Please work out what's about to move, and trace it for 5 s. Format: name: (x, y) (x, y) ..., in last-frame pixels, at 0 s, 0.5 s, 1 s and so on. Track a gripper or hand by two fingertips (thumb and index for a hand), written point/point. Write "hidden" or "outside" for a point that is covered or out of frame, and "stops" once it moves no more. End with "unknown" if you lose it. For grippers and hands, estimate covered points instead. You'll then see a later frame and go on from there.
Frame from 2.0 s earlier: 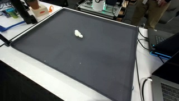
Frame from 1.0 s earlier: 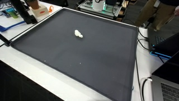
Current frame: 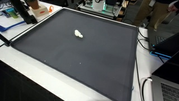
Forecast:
gripper: (73, 3)/(84, 5) (75, 9)/(85, 11) (74, 14)/(84, 18) (71, 13)/(81, 17) (68, 12)/(78, 16) (73, 15)/(82, 19) (73, 17)/(83, 21) (73, 18)/(83, 22) (71, 22)/(81, 26) (70, 24)/(79, 29) (69, 25)/(78, 29)

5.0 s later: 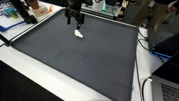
gripper: (69, 25)/(78, 29) (68, 25)/(78, 30) (66, 24)/(76, 29) (65, 23)/(75, 28) (63, 20)/(74, 25) (63, 20)/(73, 25) (66, 21)/(76, 26) (65, 20)/(75, 25) (64, 21)/(75, 26) (63, 24)/(73, 30) (62, 26)/(72, 31)

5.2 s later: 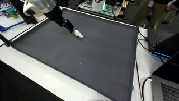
gripper: (61, 26)/(71, 31) (61, 27)/(71, 32) (63, 28)/(72, 35) (65, 28)/(74, 34) (65, 28)/(73, 35) (62, 27)/(67, 34) (63, 30)/(67, 37) (62, 31)/(67, 38) (61, 30)/(70, 37) (63, 27)/(74, 31) (67, 25)/(78, 29)

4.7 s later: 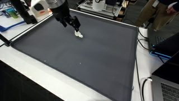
white dough scraper with markers: (172, 7) hidden hidden hidden (168, 6) hidden hidden hidden hidden (158, 10) (131, 9)
human hand: (166, 10)/(168, 13) outside outside outside (157, 3)/(159, 6) (161, 10)/(162, 14) outside outside outside (148, 8)/(151, 10) (128, 10)/(128, 14)
gripper: (66, 26)/(77, 31) (66, 25)/(78, 29) (71, 24)/(81, 29) (77, 14)/(87, 18) (78, 13)/(87, 17) (80, 14)/(89, 17) (81, 16)/(89, 19) stops

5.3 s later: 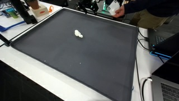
white dough scraper with markers: (114, 8) (96, 7) (94, 7) (95, 6) (95, 6) (91, 9) (90, 15) (87, 19) (83, 21) (80, 24) (79, 27)
human hand: (115, 12)/(112, 16) (98, 11)/(95, 16) (96, 11)/(92, 16) (130, 15)/(129, 19) (164, 5)/(166, 7) outside outside outside outside outside outside
gripper: (86, 13)/(95, 15) (91, 5)/(100, 5) (93, 4)/(97, 4) (94, 4)/(95, 4) (94, 4)/(95, 4) (92, 6)/(93, 6) (90, 14)/(91, 14) (88, 19)/(88, 19) (83, 21)/(84, 21) (81, 25)/(81, 25) (81, 28)/(81, 28)

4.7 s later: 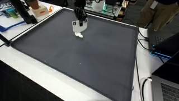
white dough scraper with markers: (80, 26) (79, 28) (79, 31) (77, 32) (75, 33) (84, 21) (94, 8) (98, 4) (102, 1) (141, 8) (167, 8)
human hand: outside outside outside outside outside outside outside outside (104, 2)/(100, 8) (142, 11)/(138, 15) (166, 13)/(167, 15)
gripper: (81, 26)/(81, 26) (81, 29)/(81, 29) (80, 31)/(80, 31) (78, 32)/(79, 32) (75, 33)/(75, 33) (80, 25)/(80, 26) (94, 7)/(95, 7) (97, 2)/(97, 2) outside outside outside

